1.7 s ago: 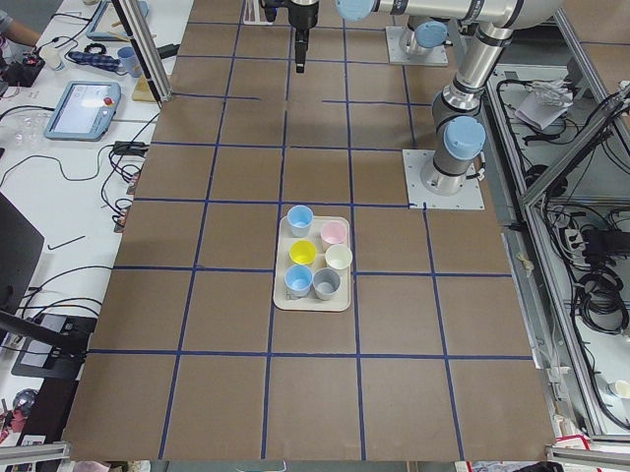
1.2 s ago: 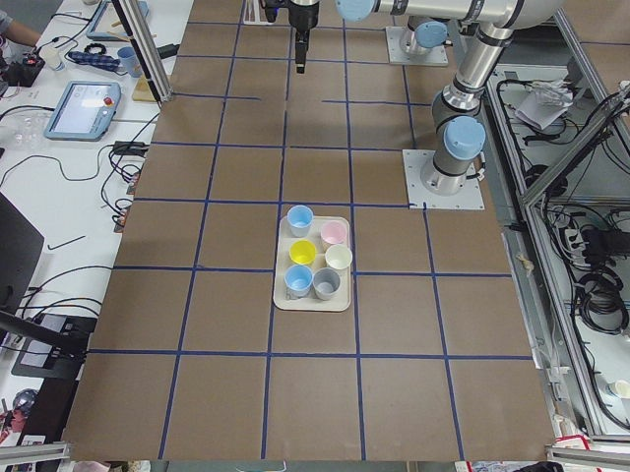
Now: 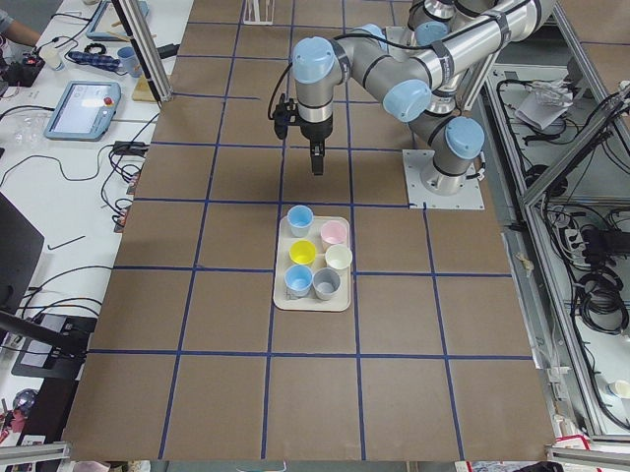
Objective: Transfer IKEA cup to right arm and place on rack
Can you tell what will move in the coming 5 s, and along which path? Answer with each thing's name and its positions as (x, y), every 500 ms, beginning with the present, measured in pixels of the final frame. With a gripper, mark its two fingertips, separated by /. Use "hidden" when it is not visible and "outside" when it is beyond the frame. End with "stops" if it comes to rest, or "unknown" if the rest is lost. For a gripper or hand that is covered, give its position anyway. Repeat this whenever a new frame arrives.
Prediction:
robot's left gripper: (319, 172)/(319, 146) (330, 229)/(330, 200) (337, 284)/(340, 253) (332, 308)/(335, 277) (326, 310)/(330, 279) (331, 316)/(334, 291) (333, 301)/(333, 298) (331, 296)/(332, 295) (338, 280)/(338, 278) (340, 195)/(340, 194) (315, 107)/(315, 106)

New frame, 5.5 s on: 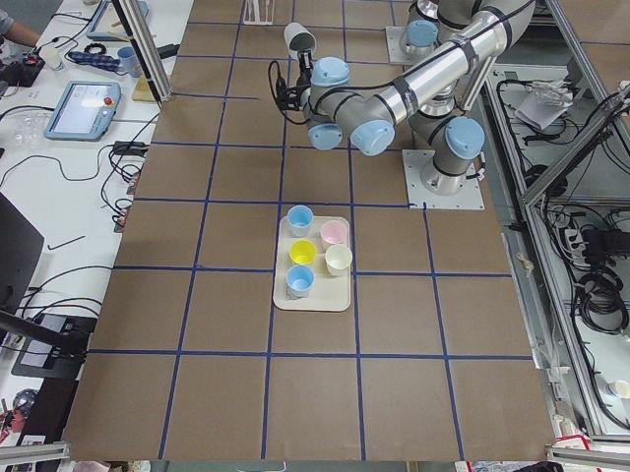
grey cup: (299, 39) (309, 17) (316, 0) hidden hidden hidden hidden hidden hidden hidden hidden
robot's left gripper: (301, 55)/(301, 54) (308, 21)/(308, 20) (316, 5)/(316, 4) outside outside outside (317, 5)/outside (315, 10)/outside (318, 30)/outside (315, 53)/(320, 20) (314, 81)/(317, 51)

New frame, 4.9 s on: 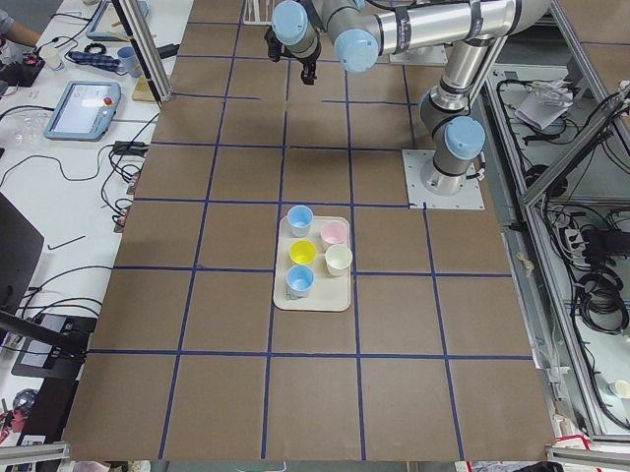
robot's left gripper: (314, 77)/(317, 47) (308, 84)/(315, 61) (303, 76)/(305, 57) (295, 72)/(293, 51) (296, 78)/(296, 57) (298, 74)/(299, 53) stops

